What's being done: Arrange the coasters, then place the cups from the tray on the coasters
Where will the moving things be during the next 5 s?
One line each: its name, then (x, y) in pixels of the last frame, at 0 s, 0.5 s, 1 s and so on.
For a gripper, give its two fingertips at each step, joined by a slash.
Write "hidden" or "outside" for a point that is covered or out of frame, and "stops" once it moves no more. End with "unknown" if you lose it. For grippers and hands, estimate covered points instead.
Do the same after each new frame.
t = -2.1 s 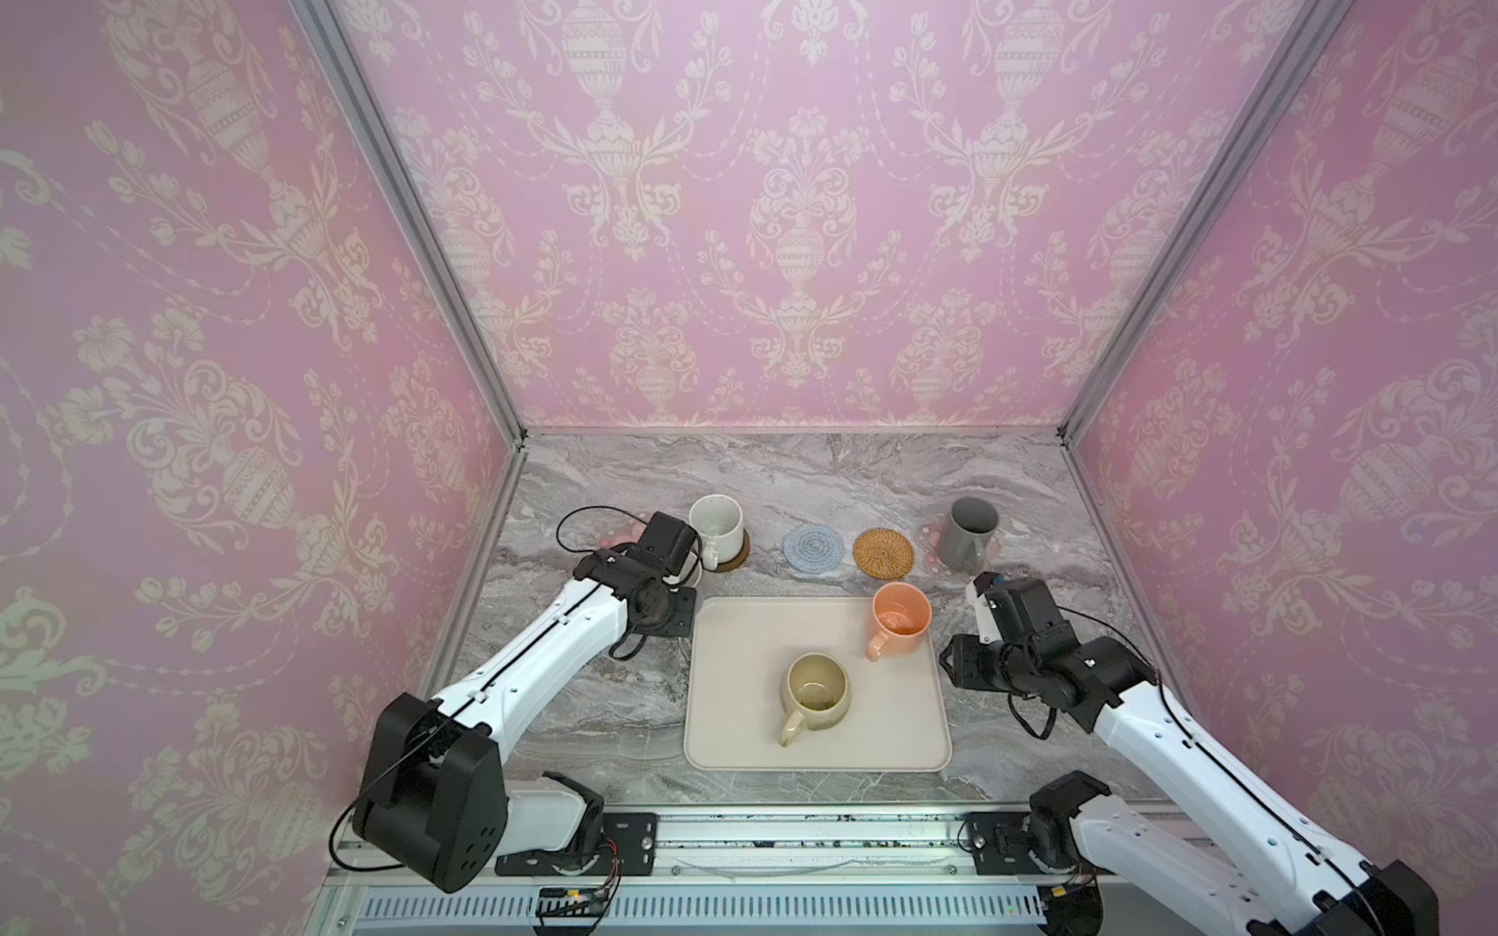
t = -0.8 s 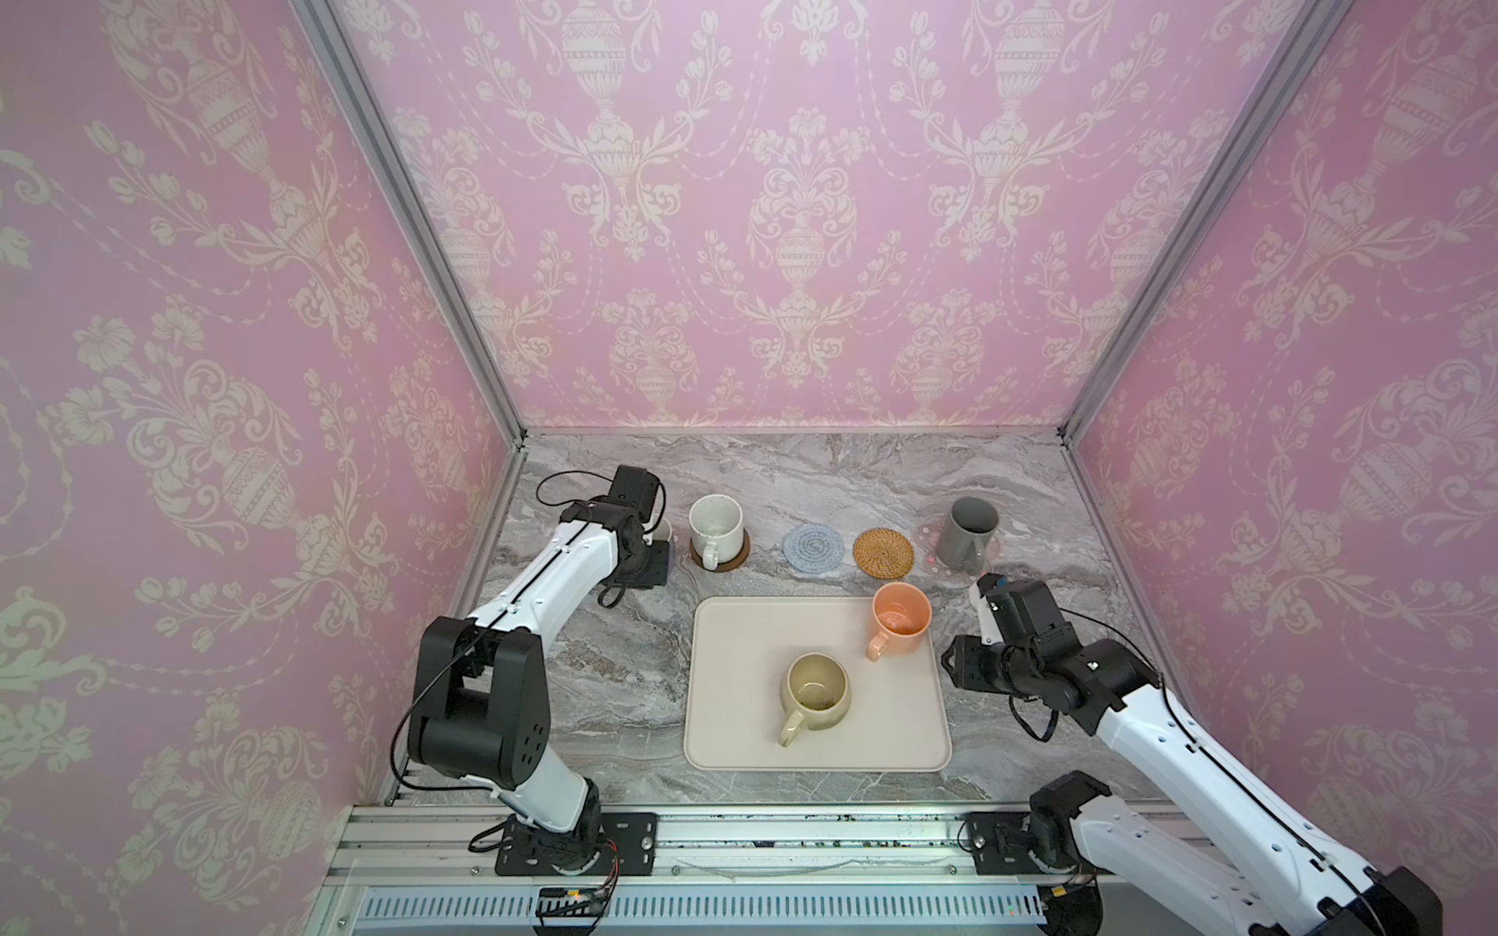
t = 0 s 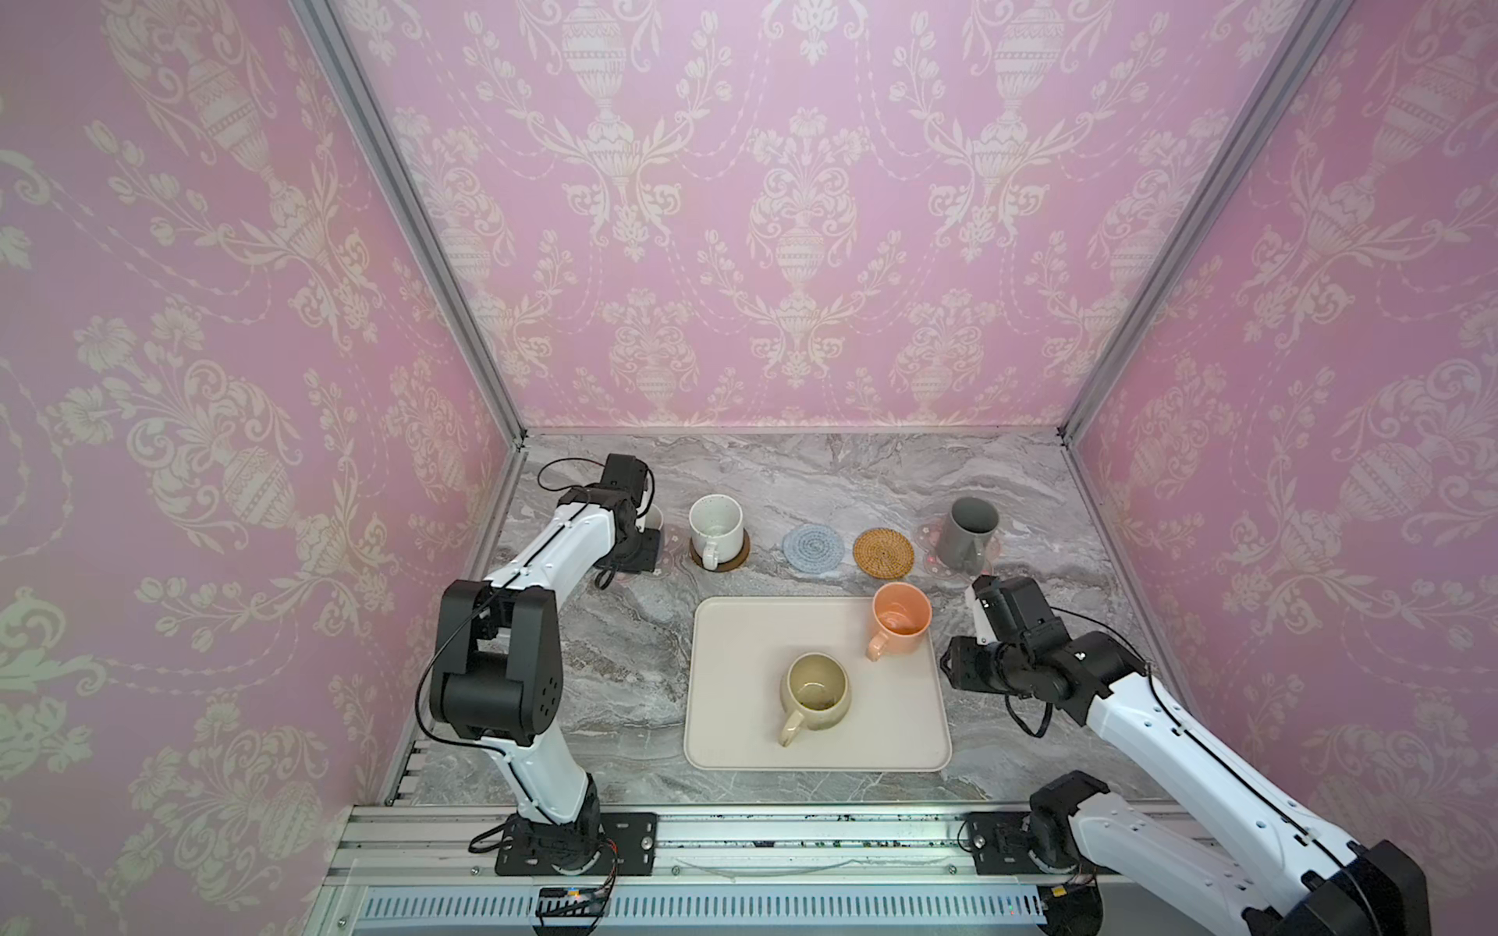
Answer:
robot's left gripper: (627, 561)/(636, 562) (623, 554)/(632, 555) (624, 552)/(632, 552) (627, 560)/(635, 560) (626, 559)/(636, 560) (627, 559)/(635, 559) (625, 557)/(638, 557) (616, 546)/(636, 546) (602, 537)/(626, 536) (595, 555)/(620, 554) (597, 565)/(622, 565)
robot's right gripper: (941, 663)/(967, 666) (940, 657)/(966, 661) (939, 656)/(965, 659) (938, 655)/(964, 659) (938, 656)/(964, 659) (940, 655)/(966, 658) (941, 654)/(967, 658) (942, 653)/(968, 657) (939, 653)/(964, 657) (915, 666)/(938, 669) (883, 658)/(907, 658)

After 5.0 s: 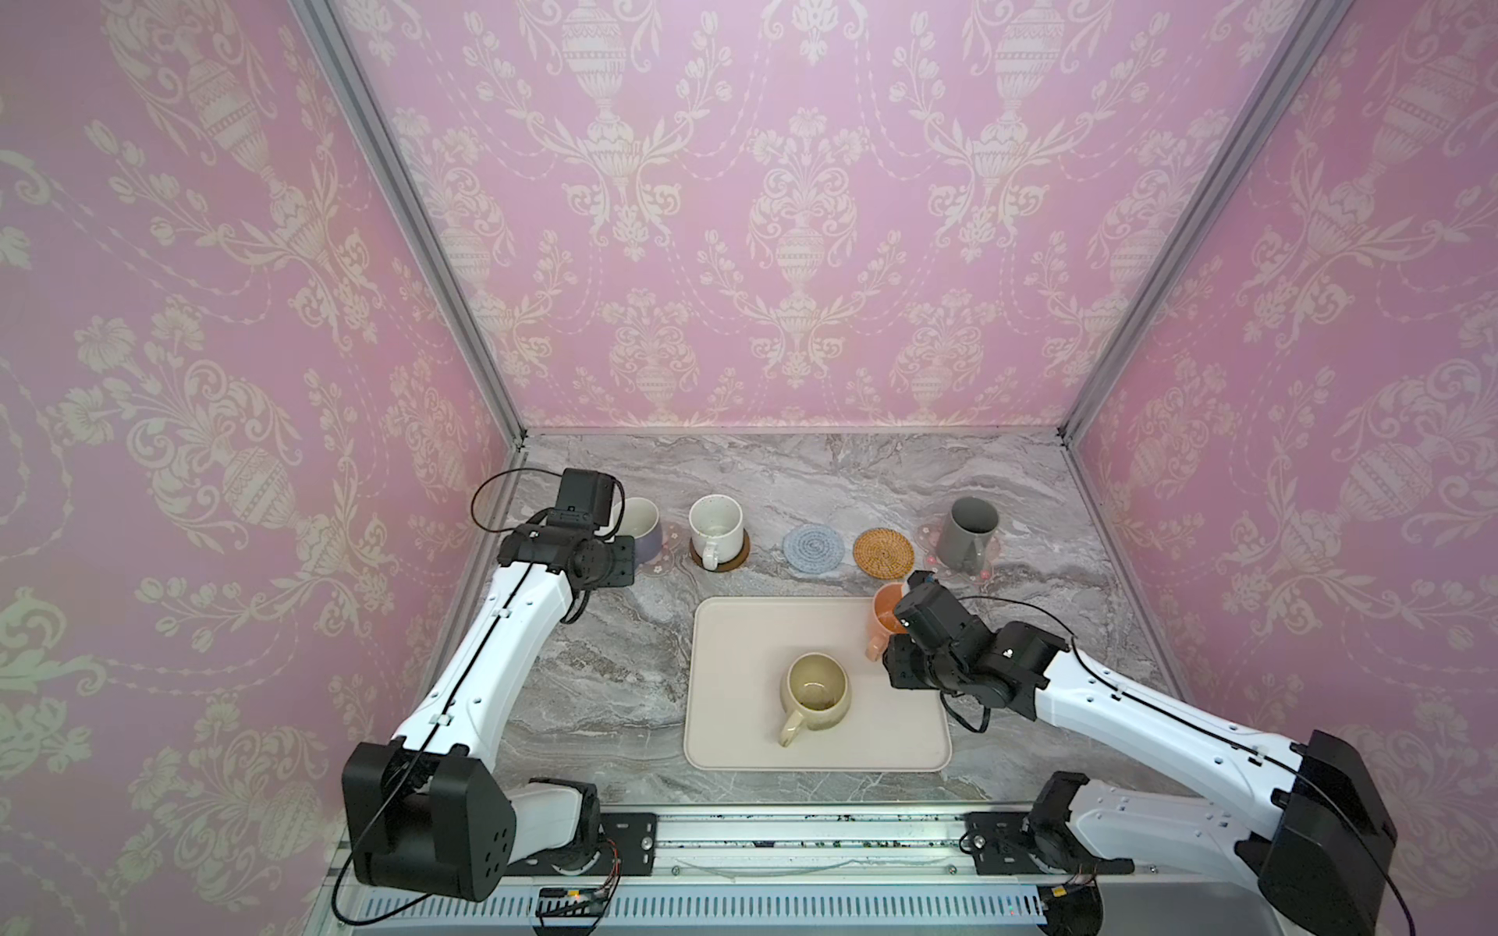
robot's right gripper: (883, 658)/(907, 658) (870, 650)/(892, 651) (864, 645)/(887, 647) (869, 646)/(891, 648) (879, 648)/(903, 650) (887, 648)/(912, 651) (866, 656)/(889, 657) (880, 657)/(903, 659) (902, 663)/(928, 665) stops

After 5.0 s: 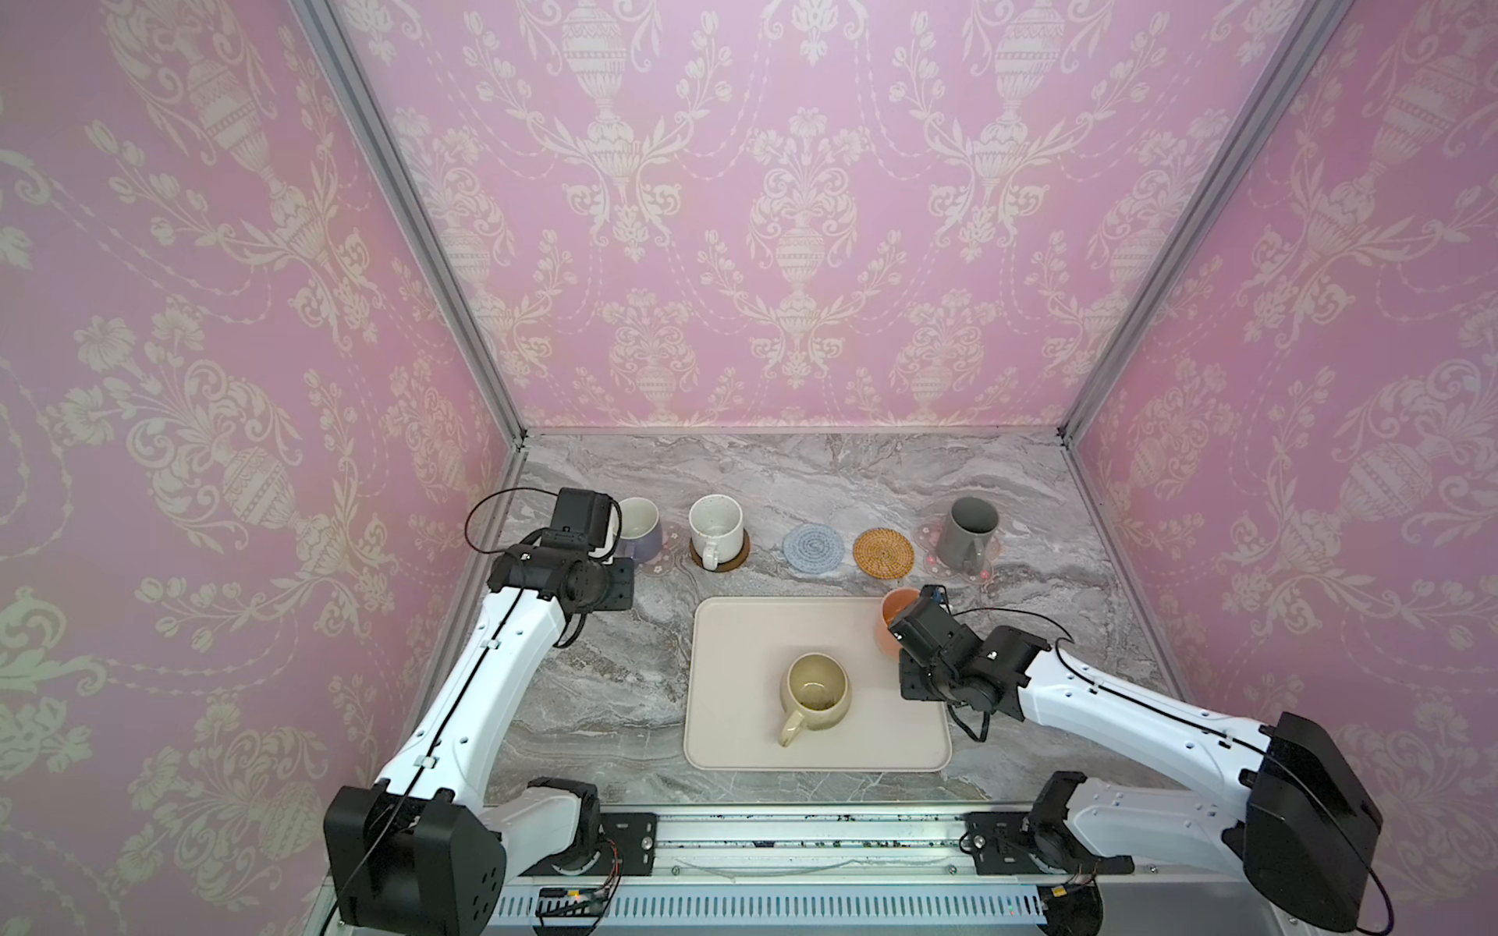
orange mug: (906, 620) (906, 620) (906, 620) (906, 620) (907, 620) (908, 620) (908, 620) (899, 611) (896, 592) (896, 571) (892, 554)
robot's left gripper: (596, 588)/(624, 588) (601, 593)/(629, 592) (608, 596)/(636, 596) (612, 597)/(640, 596) (615, 599)/(643, 598) (620, 600)/(648, 600) (621, 607)/(649, 607) stops
robot's right gripper: (905, 671)/(932, 672) (899, 670)/(924, 669) (903, 659)/(924, 659) (908, 654)/(921, 655) (909, 654)/(920, 655) (911, 657)/(922, 658) (912, 657)/(923, 657) (905, 645)/(916, 644) (903, 624)/(915, 622) (904, 598)/(915, 596) (897, 580)/(908, 578)

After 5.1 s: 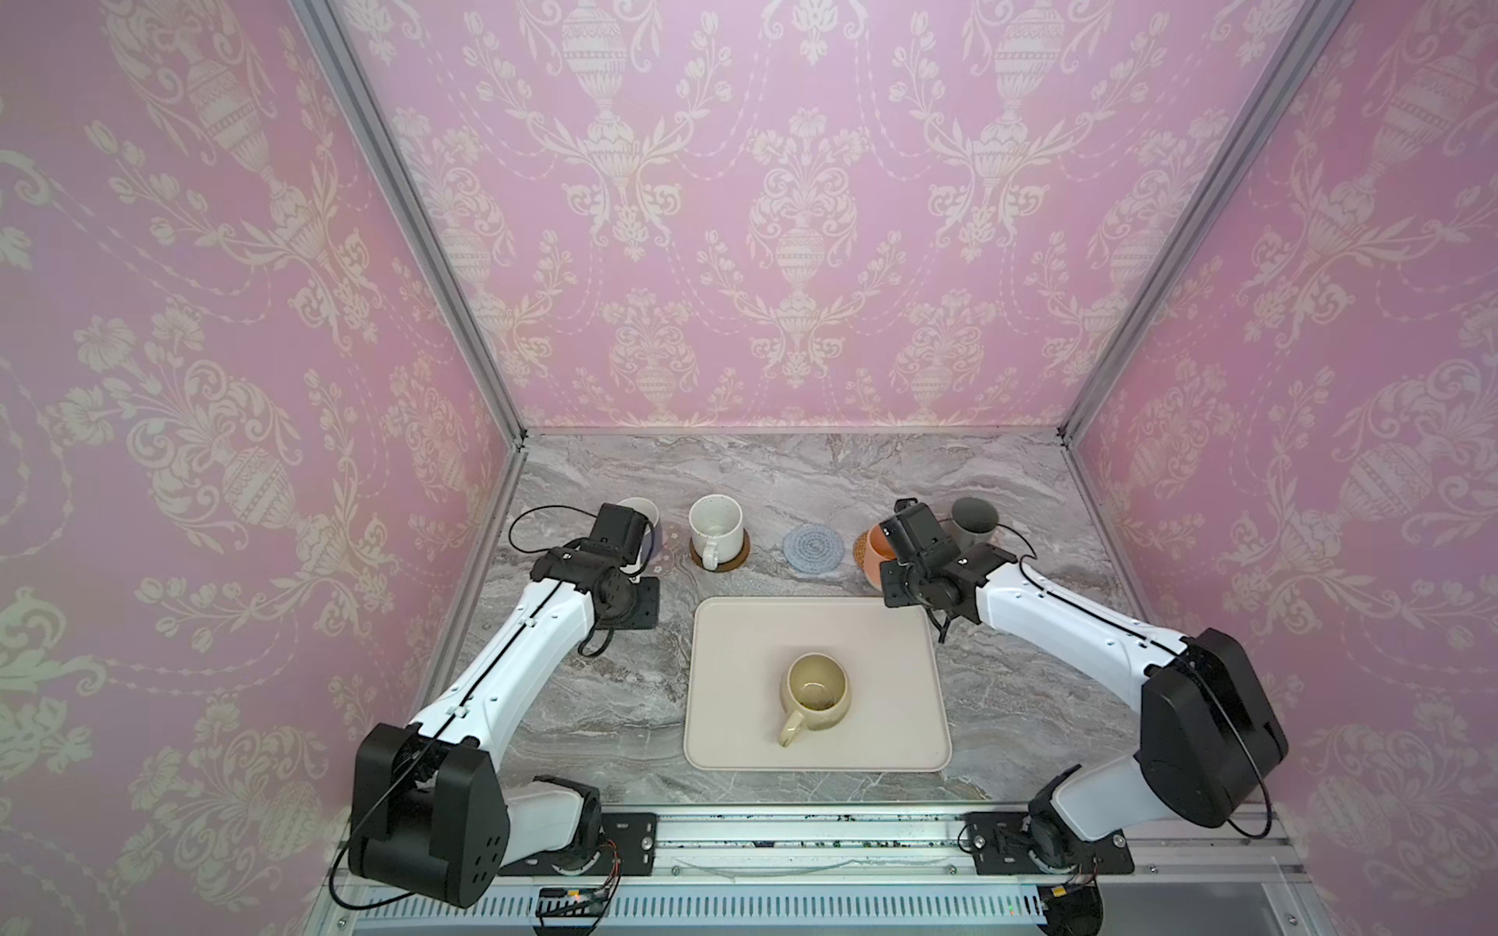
robot's left gripper: (623, 613)/(650, 613) (625, 614)/(652, 613) (629, 613)/(655, 612) (631, 612)/(657, 612) (636, 610)/(661, 610) (641, 610)/(666, 610) (644, 610)/(669, 609) (645, 609)/(670, 609) (645, 608)/(670, 607) (643, 603)/(669, 603) (656, 636)/(684, 638)
robot's right gripper: (897, 577)/(908, 575) (898, 561)/(908, 560) (897, 556)/(908, 555) (895, 553)/(905, 552) (891, 551)/(901, 551) (891, 554)/(901, 554) (894, 563)/(904, 563) (891, 560)/(902, 560) (887, 556)/(900, 555) (892, 542)/(914, 543) (921, 565)/(946, 567)

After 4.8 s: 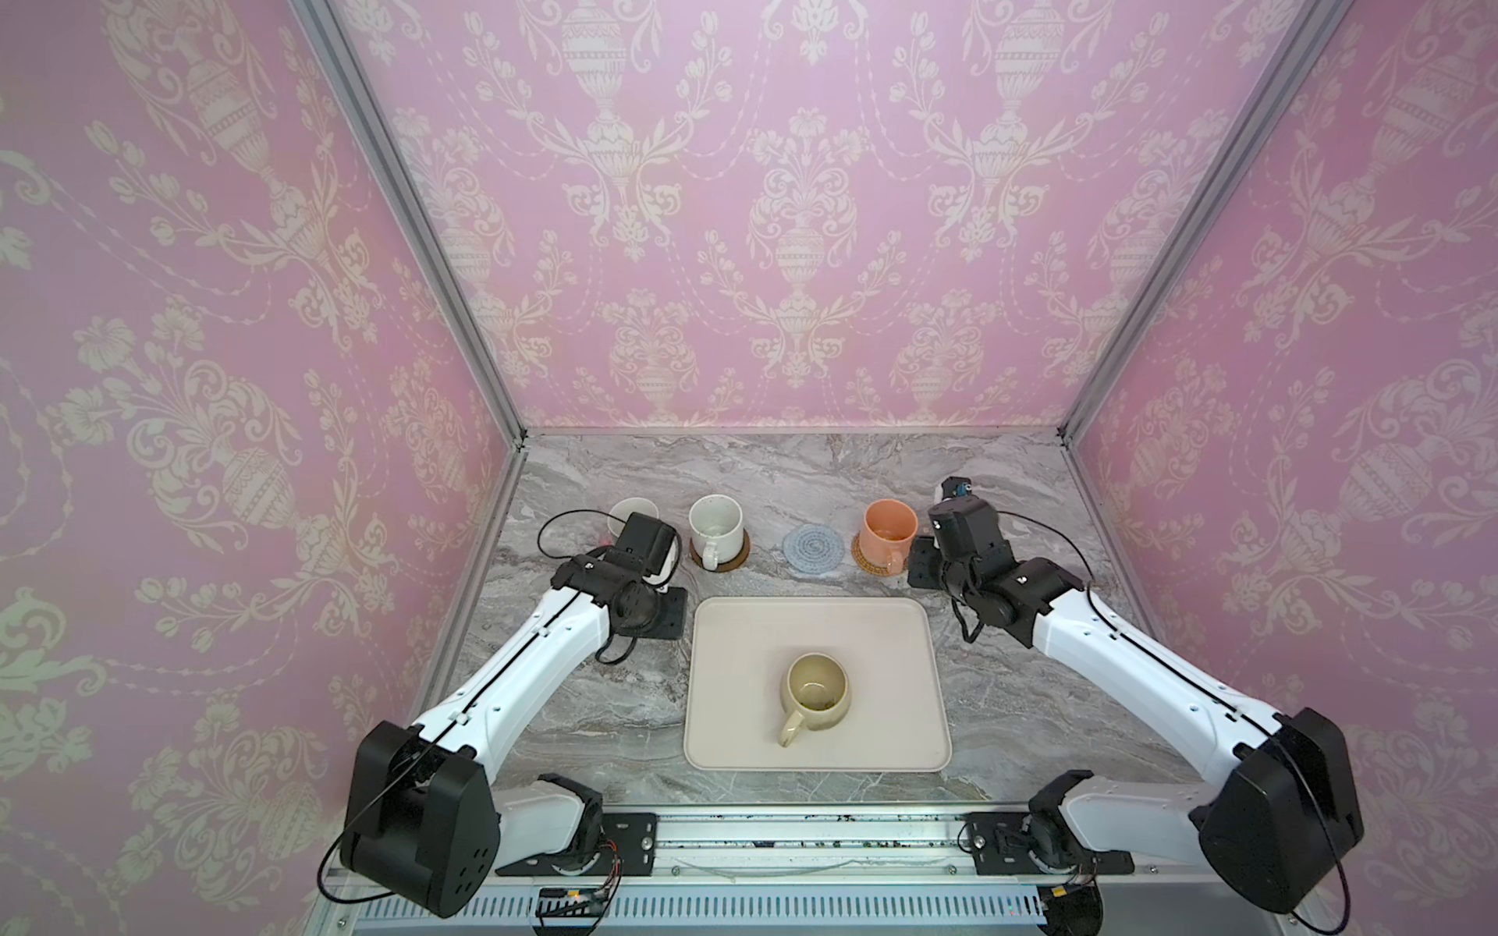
olive-beige mug: (814, 695) (814, 695) (814, 695) (814, 695) (814, 695) (823, 691) (836, 686) (850, 667) stops
robot's left gripper: (654, 620)/(681, 622) (677, 654)/(704, 658) (715, 692)/(740, 700) (734, 711)/(759, 723) (748, 723)/(772, 735) (776, 719)/(799, 730) (807, 711)/(830, 721) (832, 700)/(856, 708) (826, 692)/(851, 701) (787, 653)/(814, 661) (761, 651)/(788, 658)
robot's right gripper: (911, 549)/(935, 551) (944, 597)/(970, 601) (951, 627)/(977, 631) (951, 640)/(979, 644) (948, 643)/(975, 647) (931, 654)/(957, 658) (926, 657)/(952, 660) (917, 662)/(942, 664) (899, 679)/(922, 678) (886, 696)/(909, 693) (861, 696)/(885, 691)

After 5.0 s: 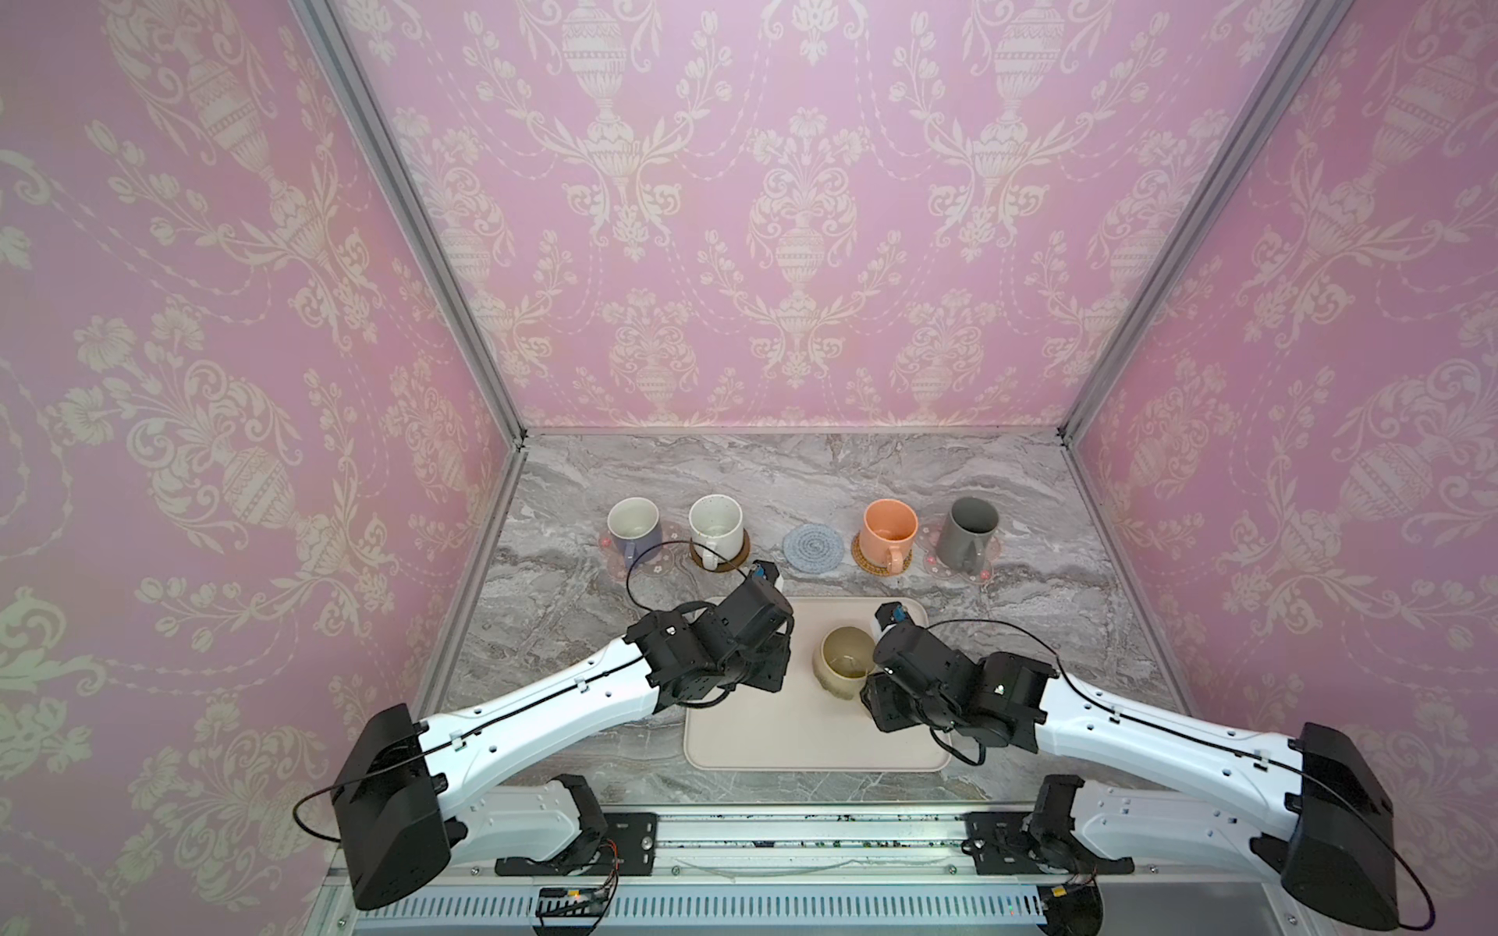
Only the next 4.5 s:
olive-beige mug: (850, 667) (850, 667) (848, 665) (846, 662) (843, 657) (836, 647) (824, 626) (808, 594) (811, 572) (814, 550)
robot's left gripper: (761, 651)/(788, 658) (756, 654)/(783, 661) (755, 657)/(782, 664) (755, 657)/(782, 663) (736, 657)/(764, 662) (712, 664)/(740, 667) (700, 677)/(728, 680) stops
robot's right gripper: (861, 696)/(885, 691) (854, 700)/(878, 692) (855, 701)/(875, 694) (859, 699)/(870, 695) (855, 694)/(865, 690) (849, 685)/(859, 681) (840, 669)/(850, 664) (819, 629)/(828, 625) (819, 590)/(829, 587) (822, 576)/(831, 573)

